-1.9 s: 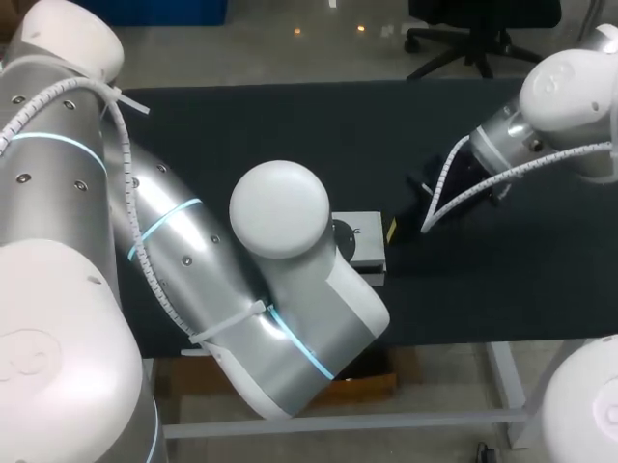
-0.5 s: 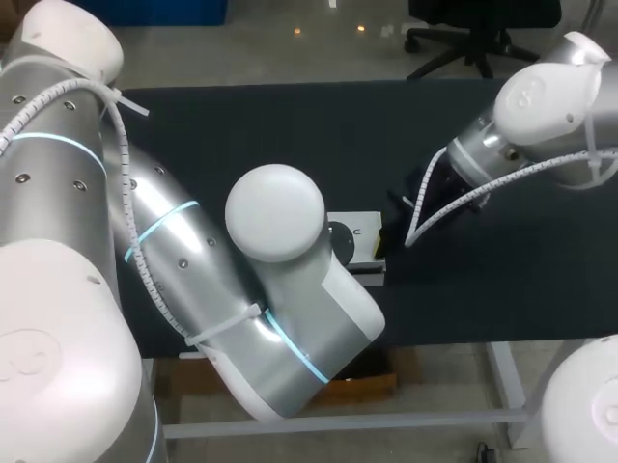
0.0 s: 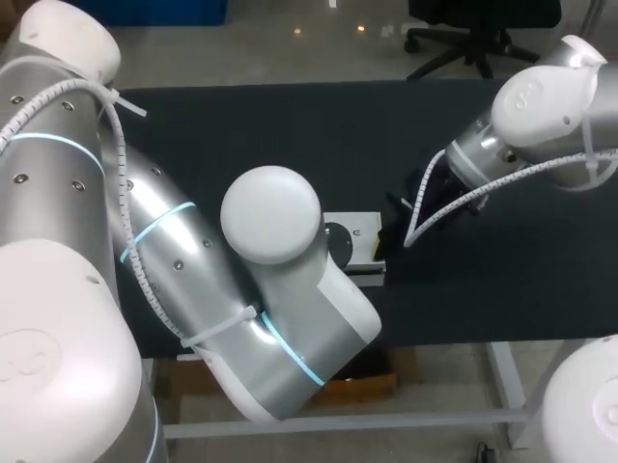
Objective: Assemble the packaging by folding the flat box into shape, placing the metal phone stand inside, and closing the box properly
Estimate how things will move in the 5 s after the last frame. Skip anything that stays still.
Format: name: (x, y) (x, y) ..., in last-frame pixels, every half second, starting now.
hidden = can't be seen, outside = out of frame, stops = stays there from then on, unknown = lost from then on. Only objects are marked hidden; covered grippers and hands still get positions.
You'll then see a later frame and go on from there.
robot's left gripper: (305, 259) (300, 258) (296, 253) (287, 249) (283, 252) (282, 255) (282, 260) (280, 255) (284, 263) (282, 255) (281, 263)
robot's right gripper: (382, 255) (381, 255) (381, 253) (380, 254) (380, 254) (382, 256) (382, 258) (380, 254) (378, 267) (379, 266) (390, 245)

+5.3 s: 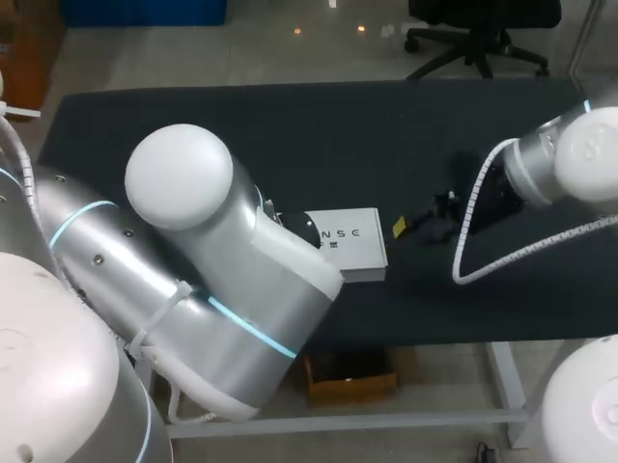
white cardboard box: (329, 247) (329, 247) (329, 247) hidden hidden hidden hidden (329, 247) (327, 244) (323, 226) (320, 199)
robot's left gripper: (284, 272) (286, 293) (284, 291) (297, 303) (331, 312) (334, 313) (337, 310) (339, 295) (333, 280) (332, 262) (330, 233)
robot's right gripper: (413, 237) (459, 227) (476, 228) (490, 212) (516, 190) (513, 179) (510, 178) (511, 172) stops

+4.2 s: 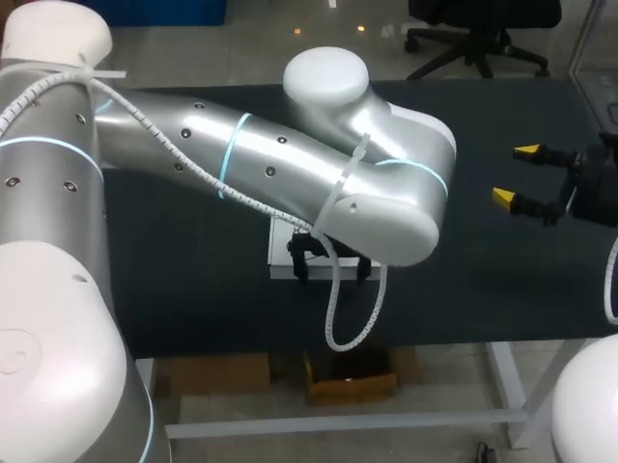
white cardboard box: (325, 242) (322, 215) (319, 189) (314, 160) (311, 135) (310, 120) stops
robot's left gripper: (332, 274) (330, 251) (327, 219) (319, 184) (314, 155) (314, 135) (309, 157) (284, 173) (260, 195) (256, 183) (251, 183)

